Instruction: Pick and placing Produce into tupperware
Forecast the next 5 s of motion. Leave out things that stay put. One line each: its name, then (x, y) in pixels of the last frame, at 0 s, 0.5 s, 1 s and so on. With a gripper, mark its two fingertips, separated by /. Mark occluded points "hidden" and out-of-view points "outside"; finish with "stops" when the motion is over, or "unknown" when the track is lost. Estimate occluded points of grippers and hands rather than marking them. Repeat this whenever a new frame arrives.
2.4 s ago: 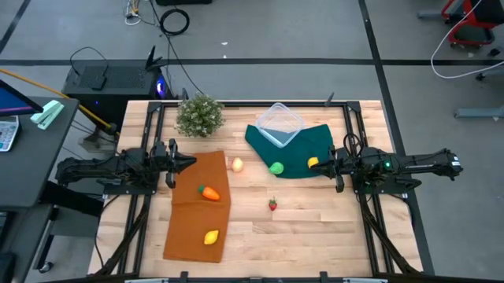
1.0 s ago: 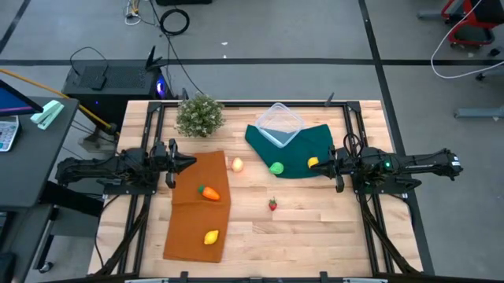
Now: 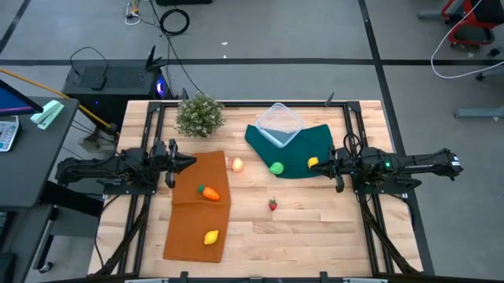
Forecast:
robot's left gripper: (197, 159)/(197, 160) (197, 159)/(197, 160) (194, 151)/(194, 152) (176, 127)/(176, 127) (151, 111)/(151, 111) (174, 100)/(175, 101) (199, 122)/(199, 123) (208, 130)/(208, 130) (214, 133)/(215, 135) stops
robot's right gripper: (310, 169)/(310, 169) (311, 167)/(311, 167) (312, 154)/(312, 154) (322, 132)/(322, 132) (345, 107)/(345, 107) (328, 84)/(328, 84) (320, 102)/(320, 102) (317, 125)/(317, 125) (312, 139)/(312, 139) (319, 146)/(319, 146) (320, 155)/(320, 155)

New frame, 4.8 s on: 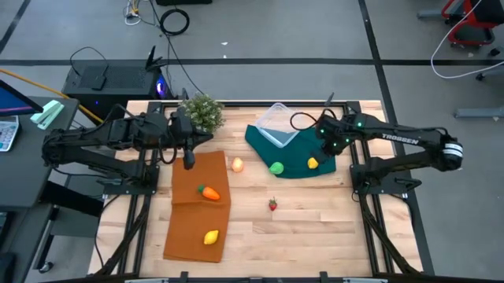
robot's right gripper: (322, 156)/(322, 156) (314, 151)/(314, 151) (306, 154)/(310, 152) (307, 160)/(321, 157) (304, 162)/(318, 157) (302, 164)/(316, 160) (304, 165)/(317, 162) (307, 165)/(315, 162) (305, 163)/(314, 161) (297, 151)/(305, 149) (285, 121)/(293, 120)

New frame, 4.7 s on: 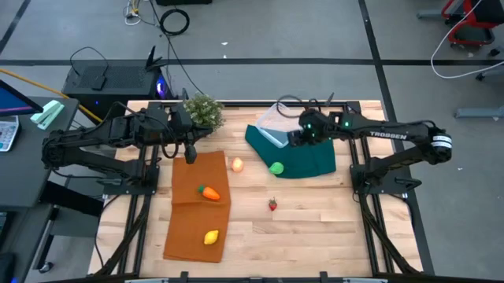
robot's right gripper: (290, 139)/(298, 138) (281, 114)/(288, 111) (271, 114)/(277, 111) (275, 128)/(281, 123) (277, 132)/(283, 128) (277, 135)/(282, 130) (277, 137)/(283, 132) (277, 137)/(283, 132) (277, 138)/(284, 132) (280, 131)/(288, 125) (284, 151)/(290, 142)

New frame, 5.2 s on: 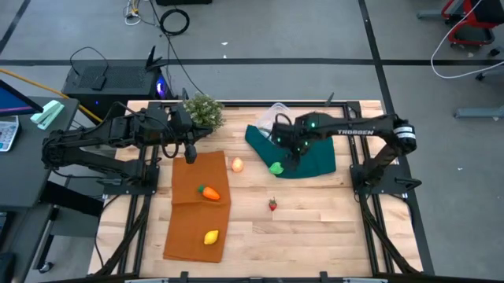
robot's right gripper: (290, 161)/(294, 151) (314, 179)/(318, 169) (302, 175)/(303, 163) (280, 171)/(275, 155) (281, 175)/(274, 161) (280, 179)/(273, 165) (280, 176)/(274, 166) (281, 174)/(277, 166) (267, 163)/(264, 154) (269, 131)/(270, 122) (275, 115)/(281, 109)

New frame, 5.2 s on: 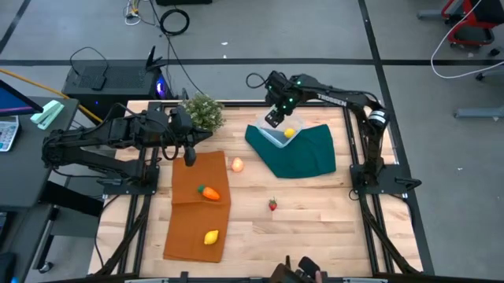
green lime: hidden hidden (281, 130) (281, 130) hidden hidden hidden (276, 117) stops
robot's right gripper: (274, 121)/(279, 115) (275, 132)/(280, 126) (275, 135)/(280, 129) (274, 136)/(280, 129) (275, 134)/(282, 125) (275, 123)/(283, 114) (276, 140)/(283, 130) (273, 163)/(281, 151) (285, 193)/(293, 180) (294, 222)/(302, 209) (287, 221)/(297, 213)

